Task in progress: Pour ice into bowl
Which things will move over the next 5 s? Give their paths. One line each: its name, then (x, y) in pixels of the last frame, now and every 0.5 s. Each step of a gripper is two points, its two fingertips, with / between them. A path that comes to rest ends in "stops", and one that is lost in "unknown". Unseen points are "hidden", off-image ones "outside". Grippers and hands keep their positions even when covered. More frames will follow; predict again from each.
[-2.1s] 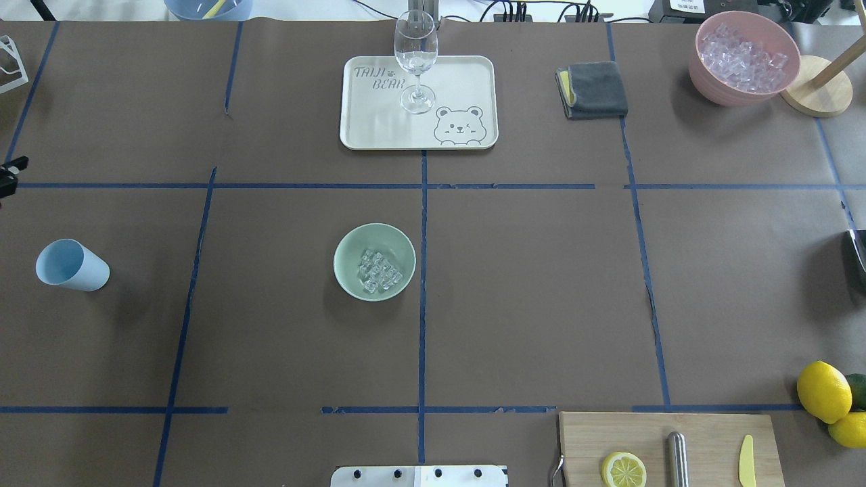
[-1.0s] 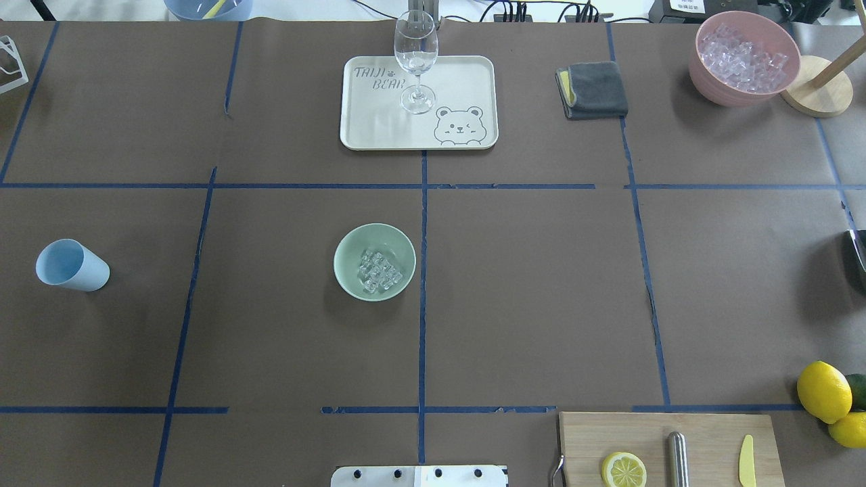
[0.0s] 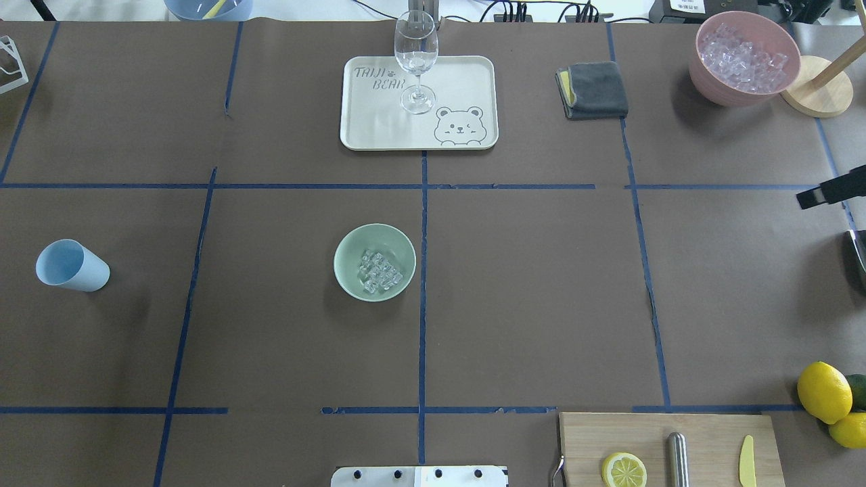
green bowl with ice cubes: (375, 262) (375, 262) (375, 262) (375, 262) (375, 262) (375, 262) (375, 258) (391, 241) (484, 224) (611, 232) (705, 256)
robot's right gripper: (801, 202)/(841, 188) (634, 218)/(680, 213) (519, 243)/(576, 239) (433, 258)/(489, 256) (389, 260)/(438, 259) (391, 262)/(430, 261) (409, 260)/(413, 260) (424, 241)/(426, 241) (514, 215)/(516, 215) (652, 219)/(654, 218) (738, 251)/(740, 250)

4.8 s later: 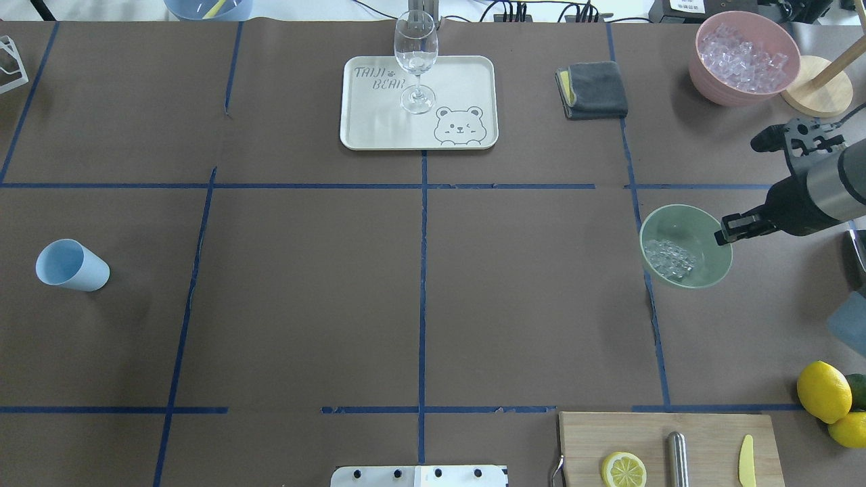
green bowl with ice cubes: (686, 246) (722, 266) (732, 267) stops
robot's right gripper: (717, 240)/(719, 239) (750, 259)/(752, 259) (760, 263)/(761, 263) (767, 244)/(787, 242) (804, 230)/(845, 224) outside outside outside outside stops

